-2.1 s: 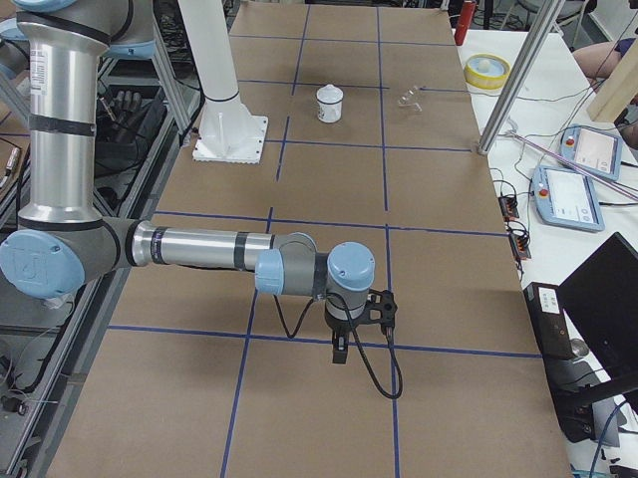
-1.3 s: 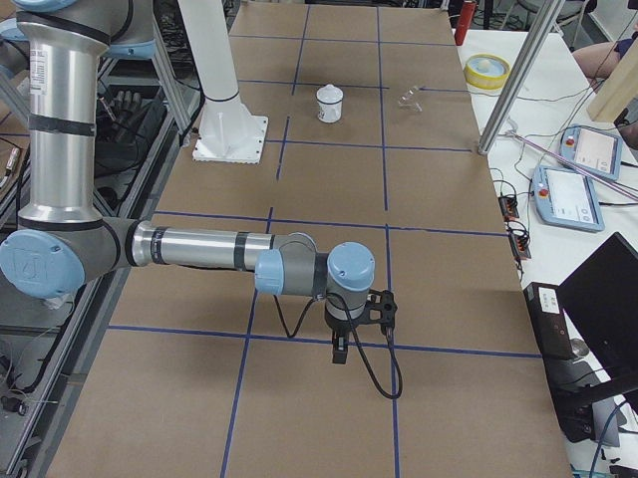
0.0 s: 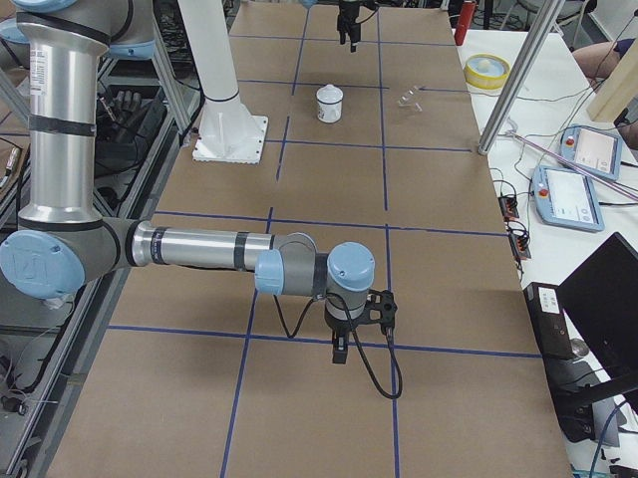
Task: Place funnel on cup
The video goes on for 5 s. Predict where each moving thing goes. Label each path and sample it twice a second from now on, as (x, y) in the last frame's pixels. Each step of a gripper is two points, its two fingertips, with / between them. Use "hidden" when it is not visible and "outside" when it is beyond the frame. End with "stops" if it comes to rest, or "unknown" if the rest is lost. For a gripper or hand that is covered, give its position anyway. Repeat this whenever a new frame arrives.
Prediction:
white lid with knob: (330, 93) (330, 93) (330, 93) (330, 93) (330, 93) (330, 93) (330, 93) (333, 86) (339, 72) stops
robot's left gripper: (341, 49)/(350, 56) (326, 67)/(336, 77) (324, 80)/(334, 90) (326, 84)/(335, 95) (326, 86)/(335, 96) (325, 87)/(333, 97) (325, 90)/(331, 96) (328, 82)/(332, 86) (332, 59)/(335, 63) (334, 61)/(337, 66) (336, 76)/(339, 79)

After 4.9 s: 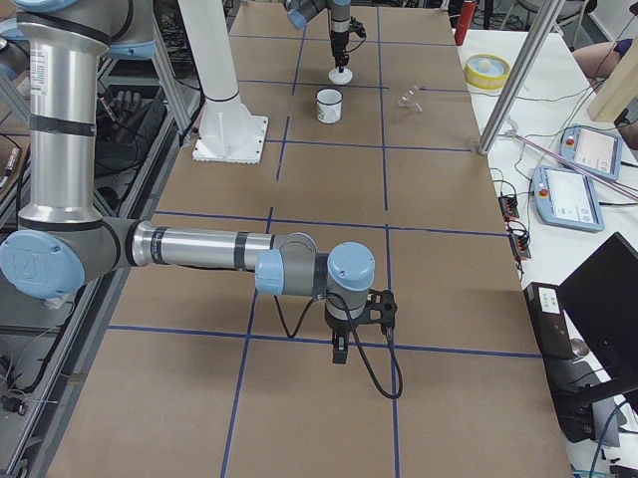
white lid with knob: (341, 76) (338, 83) (336, 86) stops
clear glass funnel: (410, 99) (410, 99) (410, 99) (410, 99) (410, 99) (410, 99) (410, 99) (410, 99) (410, 98) (413, 93) (416, 87)
robot's left gripper: (336, 72)/(339, 76) (335, 81)/(338, 85) (330, 85)/(333, 89) (331, 74)/(337, 81) (360, 60)/(371, 67) (386, 70)/(401, 67) (398, 82)/(414, 72) (401, 91)/(416, 82) (406, 93)/(418, 84) (410, 94)/(419, 87) (417, 89)/(417, 88)

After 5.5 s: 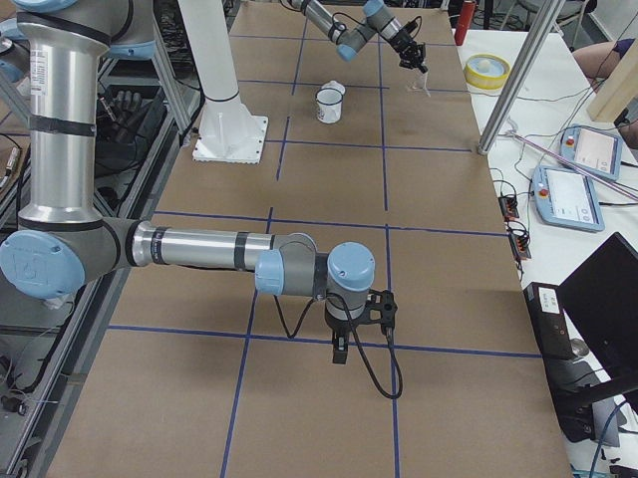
clear glass funnel: (419, 83) (389, 78) (367, 76) (349, 77) (332, 77) (325, 80) (327, 83) (329, 87) (328, 89) stops
robot's left gripper: (422, 76)/(423, 75) (396, 78)/(397, 78) (371, 68)/(372, 68) (351, 74)/(352, 75) (336, 84)/(337, 84) (339, 90)/(340, 90) (341, 94)/(342, 95) (342, 97)/(343, 98) (340, 99)/(340, 100) stops

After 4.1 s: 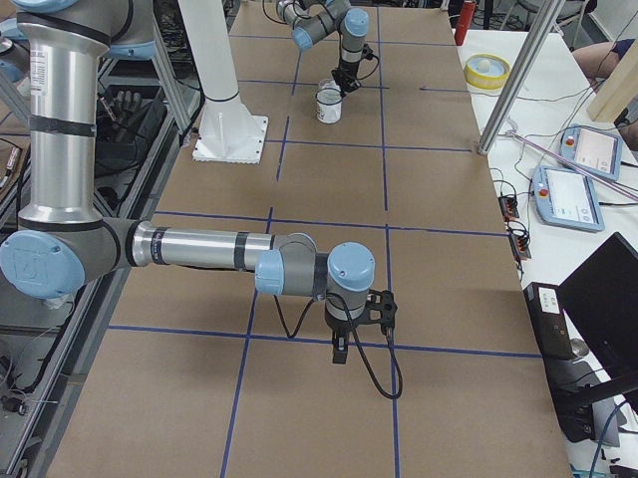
robot's left gripper: (339, 100)/(340, 100) (338, 101)/(338, 102) (335, 99)/(341, 103) (336, 82)/(351, 93) (355, 49)/(363, 62) (375, 16)/(378, 28) outside/(383, 0) outside outside outside outside

